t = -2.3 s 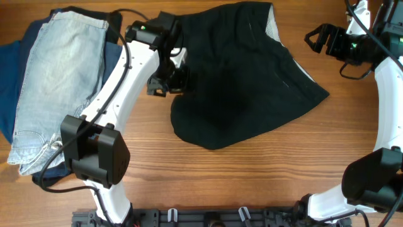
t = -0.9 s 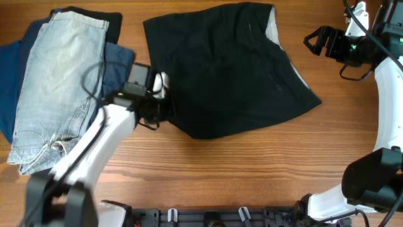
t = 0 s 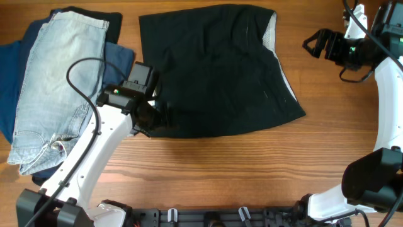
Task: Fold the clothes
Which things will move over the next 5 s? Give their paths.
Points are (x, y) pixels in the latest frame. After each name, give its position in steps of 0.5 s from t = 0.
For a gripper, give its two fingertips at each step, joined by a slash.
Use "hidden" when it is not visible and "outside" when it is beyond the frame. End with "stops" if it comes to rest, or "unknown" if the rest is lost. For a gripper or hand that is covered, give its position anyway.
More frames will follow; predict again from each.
black shorts: (215, 73) (215, 73) (215, 73) (215, 73) (215, 73) (215, 73) (215, 74) (215, 76) (215, 78) (219, 89) (218, 89)
robot's left gripper: (146, 128)/(176, 121) (150, 154)/(177, 141) (145, 139)/(163, 127) (150, 141)/(159, 131) (152, 148)/(157, 135) (154, 143)/(158, 129) (154, 134)/(155, 130) (154, 132)/(154, 132) (147, 126)/(147, 126) (132, 132)/(132, 132) (130, 116)/(130, 116)
robot's right gripper: (304, 45)/(330, 55) (303, 82)/(329, 97) (297, 104)/(320, 117) (299, 113)/(312, 131) (299, 106)/(308, 124) (287, 107)/(296, 122) (284, 110)/(293, 122) (286, 114)/(286, 114) (294, 113)/(294, 113) (309, 133)/(309, 133) (314, 124)/(314, 124)

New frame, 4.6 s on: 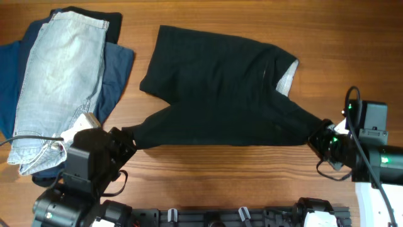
black shorts: (220, 91) (217, 88) (222, 83) (226, 77) (229, 73) (227, 74) (227, 74) (230, 75) (237, 77) (244, 79) (238, 82)
robot's left gripper: (131, 130)/(131, 130) (133, 104)/(133, 104) (153, 47)/(153, 47) (156, 33)/(156, 33) (149, 22)/(171, 6) (146, 45)/(174, 35) (146, 69)/(173, 62) (128, 74)/(154, 62) (128, 82)/(154, 70) (127, 84)/(154, 72) (128, 87)/(154, 75)
robot's right gripper: (310, 138)/(310, 138) (314, 114)/(314, 114) (308, 78)/(308, 78) (305, 61)/(305, 61) (296, 43)/(313, 61) (295, 63)/(320, 74) (300, 74)/(320, 82) (292, 84)/(314, 92) (290, 90)/(295, 92) (321, 88)/(321, 88) (305, 69)/(305, 69)

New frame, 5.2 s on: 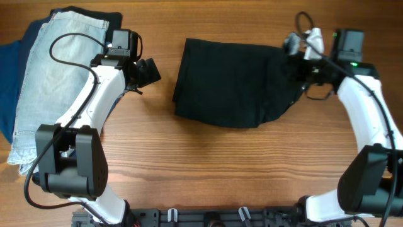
black shorts: (236, 83) (217, 85) (221, 86) (241, 84) (242, 86) (242, 86) (242, 86) (242, 86) (237, 87) (252, 93) (258, 96)
robot's right gripper: (279, 66)/(279, 66) (229, 63)/(230, 63) (256, 64)/(256, 64) (314, 77)/(314, 77) (307, 75)/(328, 91) (317, 83)/(336, 94) (314, 73)/(330, 85) (313, 64)/(327, 76) (295, 74)/(296, 74) (314, 87)/(315, 87) (310, 62)/(310, 62)

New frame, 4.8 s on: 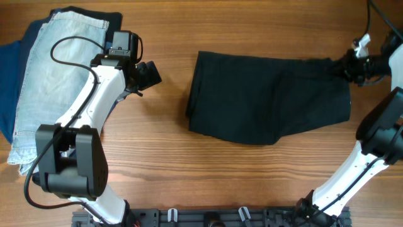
black shorts: (264, 96) (247, 96) (216, 95) (211, 94) (215, 93) (213, 89) (201, 85) (191, 89) (181, 94) (178, 95) (176, 95)
robot's left gripper: (130, 91)/(156, 79) (130, 90)/(156, 77) (130, 89)/(156, 77) (167, 82)/(167, 82) (176, 98)/(177, 98) (179, 97)/(179, 97) (179, 97)/(179, 97) (178, 98)/(179, 98) (143, 105)/(151, 98) (118, 104)/(138, 88) (97, 93)/(119, 74)
robot's right gripper: (325, 70)/(325, 70) (267, 55)/(267, 55) (218, 53)/(219, 53) (225, 51)/(226, 51) (231, 48)/(232, 49) (226, 43)/(227, 44) (178, 53)/(179, 53) (173, 56)/(191, 58) (209, 39)/(225, 41) (207, 53)/(226, 50) (197, 73)/(214, 67)

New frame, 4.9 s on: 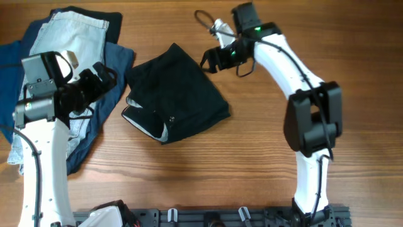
black shorts: (176, 95) (176, 95) (176, 95) (219, 69) (299, 50) (354, 71) (372, 75) (365, 68) (358, 61) stops
robot's left gripper: (94, 93)/(116, 73) (102, 94)/(124, 75) (102, 94)/(124, 75) (102, 94)/(124, 75) (103, 93)/(124, 74) stops
robot's right gripper: (200, 68)/(218, 63) (192, 78)/(207, 71) (194, 78)/(195, 78) (233, 43)/(233, 43) (368, 57)/(368, 57) outside (402, 106)/(402, 107) (380, 93)/(380, 93) (371, 76)/(373, 96) outside (350, 58)/(350, 59)

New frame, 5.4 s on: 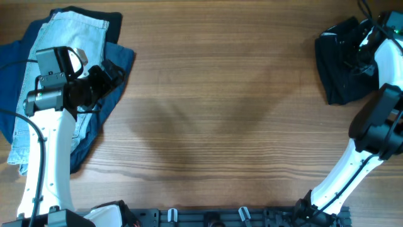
robot's right gripper: (347, 64)/(348, 64) (340, 55)/(340, 55) (342, 50)/(342, 51) outside/(378, 6) (319, 50)/(355, 53) (316, 58)/(339, 83) (314, 66)/(338, 93) (294, 65)/(320, 22) (279, 138)/(304, 85) (282, 111)/(320, 93) (278, 122)/(309, 116)

